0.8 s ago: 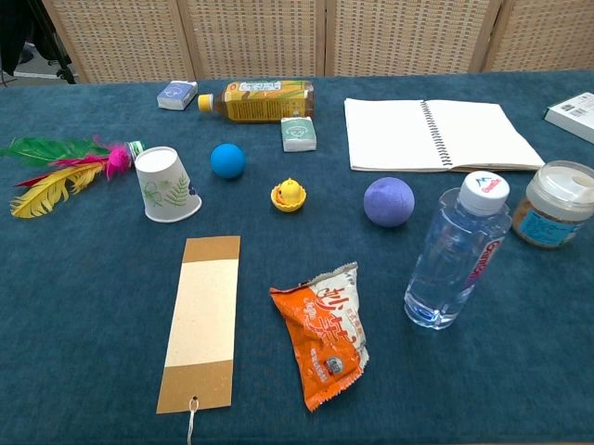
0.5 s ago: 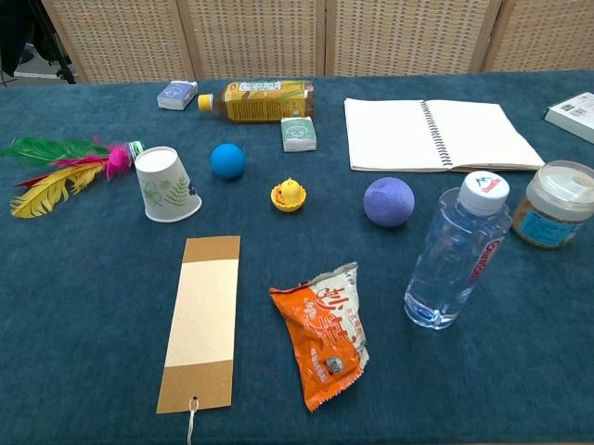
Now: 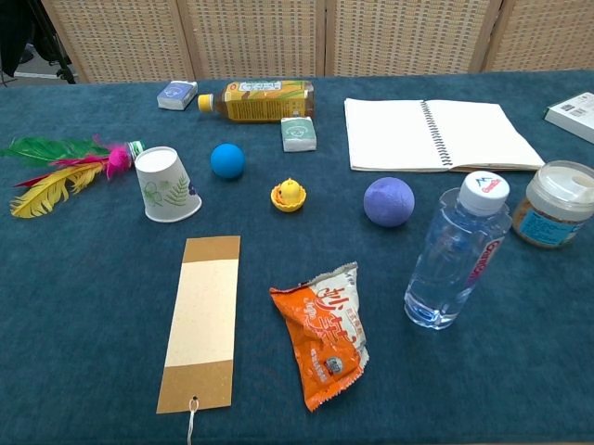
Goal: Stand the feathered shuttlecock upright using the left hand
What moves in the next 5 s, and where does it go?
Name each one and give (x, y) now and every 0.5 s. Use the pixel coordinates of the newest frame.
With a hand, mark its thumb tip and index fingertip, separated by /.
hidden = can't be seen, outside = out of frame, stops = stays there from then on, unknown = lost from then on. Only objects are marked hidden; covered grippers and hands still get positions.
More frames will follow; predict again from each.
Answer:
colorful feathered shuttlecock: (78, 170) (78, 170) (78, 170) (78, 170) (78, 170) (78, 170) (78, 170) (78, 169) (77, 164) (78, 154) (80, 138)
left robot hand: outside outside outside outside outside outside outside (8, 162)/(11, 135) (23, 157)/(21, 130) (25, 140)/(20, 118) (33, 111)/(28, 94)

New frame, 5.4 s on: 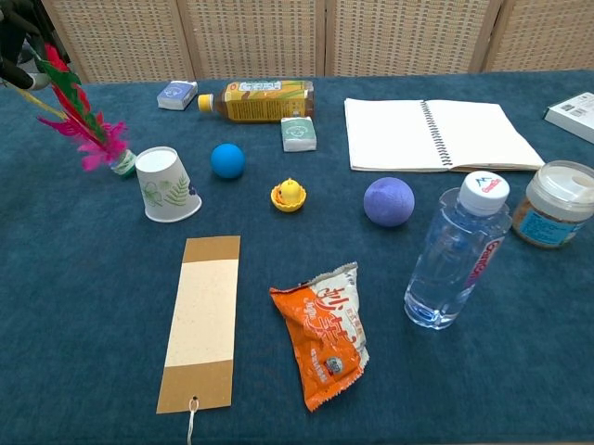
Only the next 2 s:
colorful feathered shuttlecock: (82, 121) (53, 130) stops
left robot hand: (46, 80)/(43, 64) (50, 47)/(39, 33) (48, 12)/(35, 3) outside outside

